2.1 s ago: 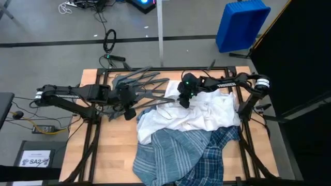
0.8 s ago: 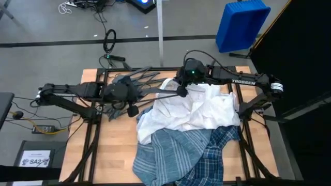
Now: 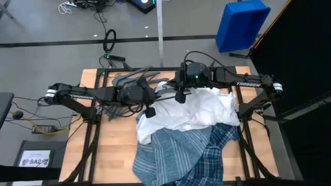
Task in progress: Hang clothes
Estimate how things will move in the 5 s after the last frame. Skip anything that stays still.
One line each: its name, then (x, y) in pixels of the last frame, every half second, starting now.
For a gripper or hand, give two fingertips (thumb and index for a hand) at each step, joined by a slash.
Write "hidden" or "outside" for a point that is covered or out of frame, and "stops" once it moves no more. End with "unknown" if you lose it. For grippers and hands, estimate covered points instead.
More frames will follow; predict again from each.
white button-up shirt: (187, 110) (187, 110) (187, 109) (186, 108) (186, 108) (186, 108) (186, 108) (187, 107) (189, 104) (188, 102) (187, 101)
gray clothes hanger: (164, 95) (168, 97) (166, 100) (164, 94) (167, 98) (167, 98) (168, 96) (175, 93) (176, 78) (174, 73) (173, 69)
left gripper: (161, 96)/(161, 97) (167, 98)/(167, 100) (167, 102)/(167, 104) (166, 94)/(167, 96) (168, 99)/(168, 100) (168, 99)/(168, 101) (169, 97)/(169, 99) (165, 92)/(165, 94) (149, 87)/(149, 89) (154, 85)/(157, 90) (160, 84)/(164, 91)
right gripper: (163, 85)/(163, 86) (165, 87)/(165, 88) (169, 87)/(169, 95) (188, 84)/(188, 96) (202, 75)/(202, 85) (195, 85)/(197, 93) (194, 88)/(195, 95) (200, 90)/(201, 92) (202, 80)/(202, 82) (200, 77)/(200, 79) (198, 74)/(198, 77)

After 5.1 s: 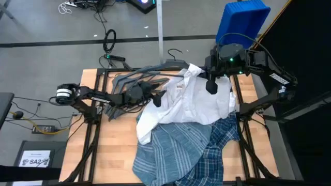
white button-up shirt: (187, 100) (186, 101) (184, 101) (181, 100) (178, 99) (174, 94) (168, 85) (161, 82) (164, 79) (165, 83) (165, 84)
gray clothes hanger: (173, 68) (178, 72) (183, 76) (174, 76) (163, 76) (157, 70) (153, 61) (153, 53) (154, 48) (157, 54) (156, 57)
left gripper: (161, 84)/(166, 91) (154, 84)/(157, 89) (147, 84)/(148, 86) (145, 81)/(145, 83) (144, 77)/(145, 79) (137, 69)/(139, 74) (128, 58)/(132, 70) (124, 51)/(130, 65) (123, 57)/(129, 71) (134, 59)/(139, 70) (136, 63)/(140, 73)
right gripper: (198, 74)/(198, 76) (203, 76)/(203, 78) (209, 79)/(209, 81) (199, 79)/(199, 81) (186, 80)/(186, 81) (180, 76)/(180, 77) (176, 69)/(176, 71) (178, 63)/(178, 65) (180, 59)/(180, 61) (180, 64)/(180, 66) (180, 67)/(180, 69)

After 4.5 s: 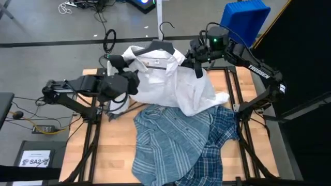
white button-up shirt: (165, 83) (165, 84) (165, 85) (165, 85) (165, 84) (165, 81) (165, 77) (164, 69) (164, 58) (164, 49) (161, 46)
gray clothes hanger: (157, 54) (156, 57) (157, 59) (157, 60) (157, 60) (158, 53) (157, 49) (154, 41) (153, 26) (153, 14) (151, 11)
left gripper: (134, 59)/(139, 70) (136, 63)/(140, 73) (136, 64)/(140, 73) (143, 68)/(145, 72) (144, 73)/(145, 75) (144, 70)/(146, 71) (144, 63)/(146, 65) (143, 51)/(145, 53) (142, 39)/(144, 41) (140, 32)/(142, 34) (137, 26)/(139, 28)
right gripper: (180, 64)/(180, 66) (180, 67)/(180, 69) (180, 68)/(180, 70) (180, 70)/(180, 72) (180, 70)/(180, 71) (181, 66)/(181, 67) (180, 63)/(180, 65) (180, 52)/(180, 53) (185, 33)/(183, 39) (193, 17)/(189, 29) (193, 18)/(189, 30)

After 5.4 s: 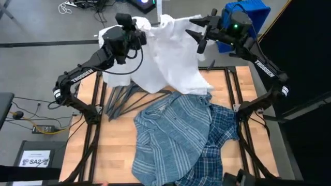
white button-up shirt: (158, 54) (162, 77) (169, 97) (170, 105) (170, 108) (170, 111) (170, 111) (170, 111) (169, 110) (171, 108) (169, 92)
gray clothes hanger: (153, 23) (163, 61) (169, 97) (168, 116) (168, 121) (168, 126) (168, 126) (168, 125) (167, 124) (167, 119) (163, 89)
left gripper: (138, 28)/(140, 30) (150, 65)/(151, 67) (157, 99)/(157, 101) (156, 116)/(156, 118) (153, 125)/(152, 127) (152, 131)/(150, 134) (156, 128)/(154, 133) (160, 121)/(159, 126) (163, 118)/(163, 121) (167, 110)/(167, 112) (162, 79)/(163, 81)
right gripper: (189, 20)/(185, 30) (196, 33)/(192, 41) (190, 72)/(189, 79) (188, 97)/(186, 104) (185, 99)/(185, 105) (183, 101)/(184, 106) (183, 101)/(183, 105) (183, 100)/(183, 104) (183, 100)/(183, 104) (180, 99)/(181, 103) (183, 88)/(185, 93)

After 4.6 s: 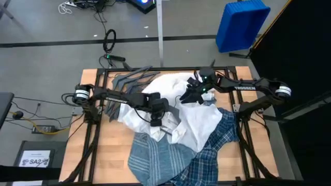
white button-up shirt: (172, 108) (168, 87) (165, 67) (161, 47) (165, 40) (166, 39) (165, 42) (163, 43) (161, 43) (161, 42) (162, 37)
gray clothes hanger: (167, 118) (162, 82) (158, 46) (153, 10) (152, 2) hidden (155, 6) (153, 6) (151, 5) (150, 4) hidden
left gripper: (168, 108)/(168, 110) (161, 72)/(162, 74) (154, 37)/(155, 38) (147, 1)/(148, 3) (137, 0)/(139, 1) (138, 0)/(140, 1) (143, 0)/(145, 2) (140, 0)/(142, 2) (138, 0)/(139, 2) stops
right gripper: (179, 99)/(181, 103) (184, 85)/(187, 90) (189, 72)/(192, 77) (194, 58)/(198, 65) (193, 59)/(196, 65) (192, 47)/(194, 53) (191, 14)/(189, 21) (188, 7)/(185, 17) (185, 1)/(180, 12) (184, 0)/(181, 6) (189, 0)/(190, 1)
hand on the left: outside outside outside (119, 185)/(118, 179) (115, 165)/(113, 154) (120, 154)/(120, 143) (122, 159)/(123, 149) (117, 162)/(116, 152) (112, 165)/(110, 155) (112, 164)/(111, 154) (118, 161)/(118, 151)
hand on the right: outside outside outside outside outside outside outside outside (211, 173)/(214, 158) (207, 165)/(215, 152) (215, 159)/(222, 149)

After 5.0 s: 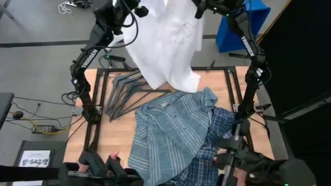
white button-up shirt: (162, 37) (166, 37) (168, 37) (165, 37) (164, 37) (164, 37) (165, 33) (159, 29) (155, 30) (153, 31) (156, 30)
left gripper: (137, 0)/(138, 1) (138, 0)/(140, 2) (136, 1)/(142, 5) (127, 7)/(140, 16) (131, 20)/(143, 29) (152, 40)/(156, 43) (157, 30)/(159, 32) (157, 23)/(159, 25) (152, 25)/(154, 27) (154, 35)/(156, 38) (151, 69)/(154, 74)
right gripper: (189, 0)/(190, 1) (191, 0)/(192, 1) (194, 0)/(196, 1) (200, 4)/(200, 7) (196, 19)/(194, 23) (183, 40)/(181, 43) (186, 30)/(185, 33) (189, 18)/(187, 21) (188, 24)/(187, 27) (193, 22)/(191, 25) (190, 48)/(189, 50)
hand on the left: (118, 161)/(118, 151) (121, 165)/(123, 156) (122, 170)/(126, 161) (118, 175)/(123, 165) outside (131, 163)/(127, 157) (136, 141)/(134, 132) (134, 133)/(131, 124) (132, 135)/(128, 129) (131, 165)/(130, 158) outside
hand on the right: (215, 159)/(222, 149) (219, 160)/(228, 147) (225, 160)/(237, 145) (236, 165)/(249, 150) (232, 172)/(240, 160) (207, 161)/(211, 152) (205, 144)/(209, 135) (209, 136)/(212, 126) (209, 144)/(212, 133) (216, 161)/(220, 150) outside

